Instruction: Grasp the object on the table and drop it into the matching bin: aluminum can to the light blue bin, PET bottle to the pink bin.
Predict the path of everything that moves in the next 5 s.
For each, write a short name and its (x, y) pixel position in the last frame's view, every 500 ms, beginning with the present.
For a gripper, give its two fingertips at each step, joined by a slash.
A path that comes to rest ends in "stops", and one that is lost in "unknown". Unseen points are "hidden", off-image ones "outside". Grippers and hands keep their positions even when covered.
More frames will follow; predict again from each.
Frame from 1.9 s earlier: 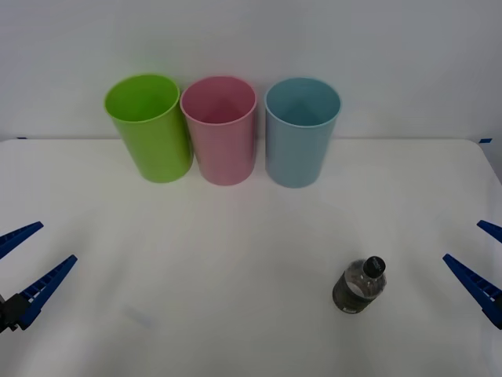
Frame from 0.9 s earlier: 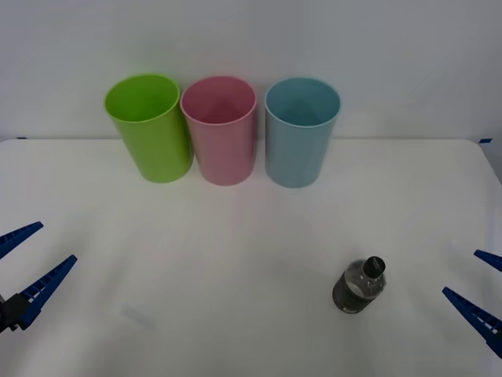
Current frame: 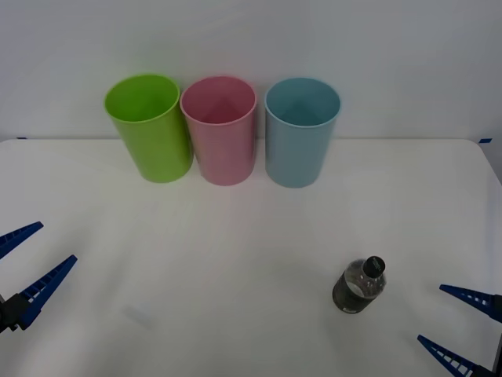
PET bottle with black cap and dark label: (358, 287) (358, 287) (358, 287) (358, 287) (358, 287) (358, 287) (358, 289) (355, 275) (348, 239) (344, 192) (337, 138)
robot's right gripper: (424, 334)/(445, 288) (400, 333)/(418, 289) (370, 322)/(391, 281) (349, 314)/(372, 275) (332, 305)/(357, 267) (328, 303)/(354, 265) (337, 290)/(347, 276) (337, 277)/(343, 268) (327, 238)/(334, 229) (321, 195)/(328, 188) (312, 142)/(319, 136)

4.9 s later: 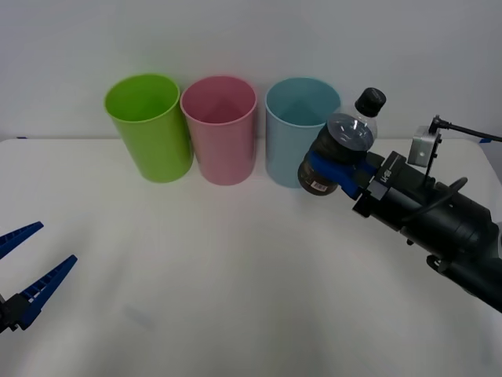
PET bottle with black cap and dark label: (340, 145) (319, 97) (290, 59) (263, 48) (236, 39) (225, 38) (222, 79) (219, 115) (218, 141) stops
robot's right gripper: (313, 148)/(320, 143) (301, 97)/(308, 92) (264, 61)/(272, 58) (236, 42)/(246, 41) (219, 38)/(229, 38) (207, 38)/(217, 37) (196, 38)/(227, 37) (197, 44)/(241, 41) (219, 65)/(261, 54) (252, 98)/(293, 81) (291, 147)/(328, 124)

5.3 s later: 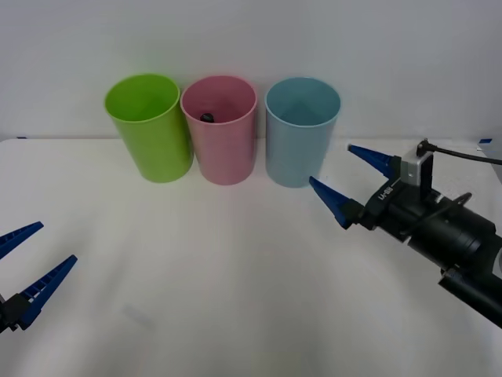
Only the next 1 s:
robot's right gripper: (313, 176)/(349, 147) (354, 227)/(383, 191) (391, 265)/(418, 225)

